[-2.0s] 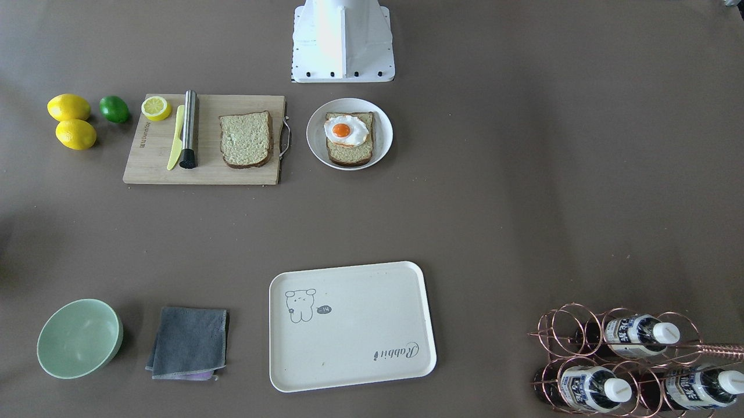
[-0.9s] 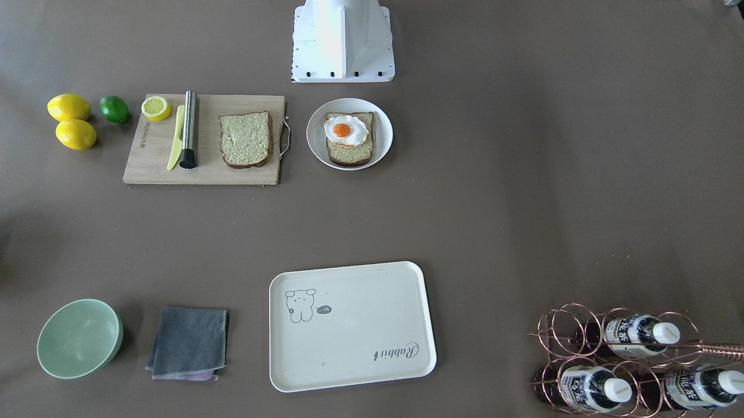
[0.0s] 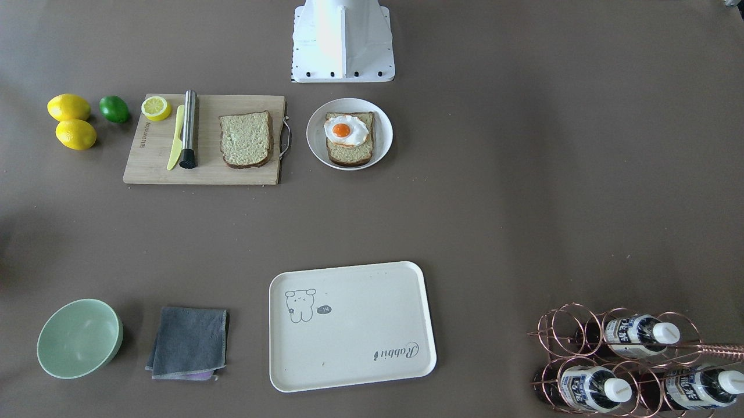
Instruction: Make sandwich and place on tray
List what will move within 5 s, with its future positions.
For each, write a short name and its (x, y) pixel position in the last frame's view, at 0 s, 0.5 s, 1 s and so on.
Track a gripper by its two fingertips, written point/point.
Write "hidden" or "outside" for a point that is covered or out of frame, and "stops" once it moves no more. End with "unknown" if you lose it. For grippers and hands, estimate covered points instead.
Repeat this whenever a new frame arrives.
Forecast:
robot's left gripper: outside outside outside/(709, 159) (692, 174)/(646, 151) (600, 180)/(557, 153) (514, 180)/(472, 164) (454, 165)/(414, 151) (433, 158)/(394, 145) stops
robot's right gripper: outside outside outside outside (4, 144)/outside (86, 151)/(45, 162) (147, 129)/(107, 139) (202, 118)/(165, 126) (233, 127)/(198, 135) (241, 126)/(208, 134) (240, 125)/(216, 131)

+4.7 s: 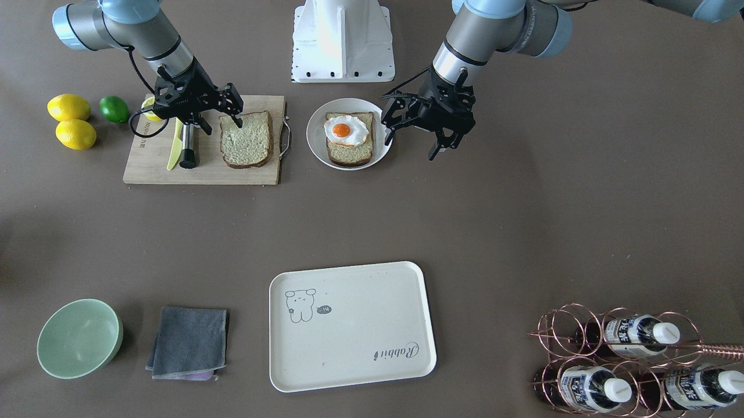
plain bread slice: (245, 139) (245, 139) (247, 139) (259, 137) (277, 133) (300, 130) (329, 128) (344, 127) (347, 127) stops
robot's right gripper: (241, 125)/(213, 132) (238, 125)/(217, 131) (233, 127)/(223, 130) (232, 121)/(230, 122) (246, 113)/(244, 114) (299, 105)/(297, 105) (324, 107)/(323, 108) (334, 107)/(333, 108) (335, 108)/(333, 108) (339, 111)/(318, 117) (292, 147)/(253, 152)

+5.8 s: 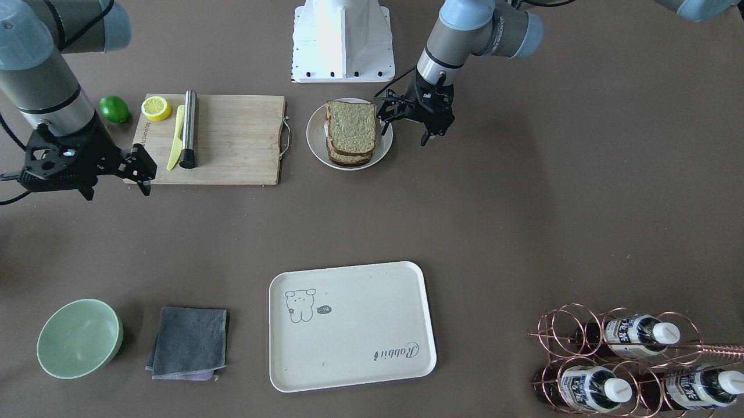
plain bread slice: (351, 128) (351, 128) (351, 127) (350, 125) (348, 126) (344, 137) (343, 180) (344, 220) (346, 258) (348, 297) (349, 315)
round white plate: (350, 134) (350, 134) (349, 133) (347, 131) (346, 133) (344, 144) (342, 188) (343, 227) (346, 264) (349, 301) (350, 318)
bread slice with fried egg: (349, 138) (349, 138) (348, 137) (347, 135) (345, 136) (343, 149) (341, 193) (342, 232) (345, 268) (348, 305) (350, 322)
robot's left gripper: (420, 143)/(384, 133) (412, 142)/(382, 135) (399, 144)/(389, 142) (394, 140)/(385, 137) (386, 136)/(385, 136) (387, 149)/(385, 149) (389, 197)/(388, 196) (398, 258)/(397, 257) (403, 304)/(401, 304) (404, 317)/(395, 315) (424, 320)/(386, 311)
robot's right gripper: (114, 197)/(57, 202) (18, 192)/outside outside outside outside outside outside outside outside outside outside

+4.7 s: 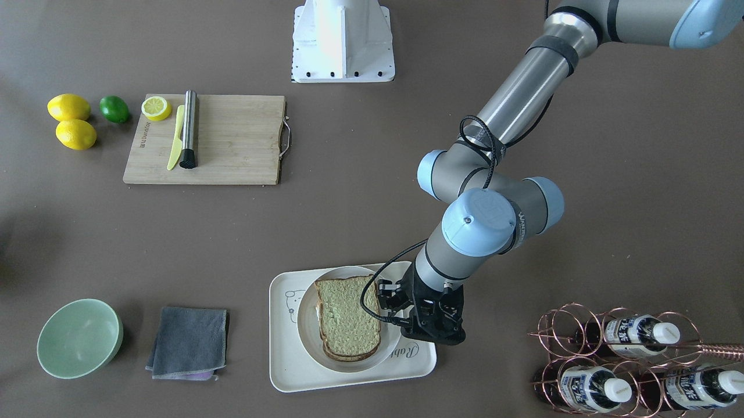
robot's left gripper: (414, 321)/(388, 315) (443, 299)/(397, 287) (520, 232)/(474, 217) (660, 214)/(611, 196) outside outside outside outside outside stops

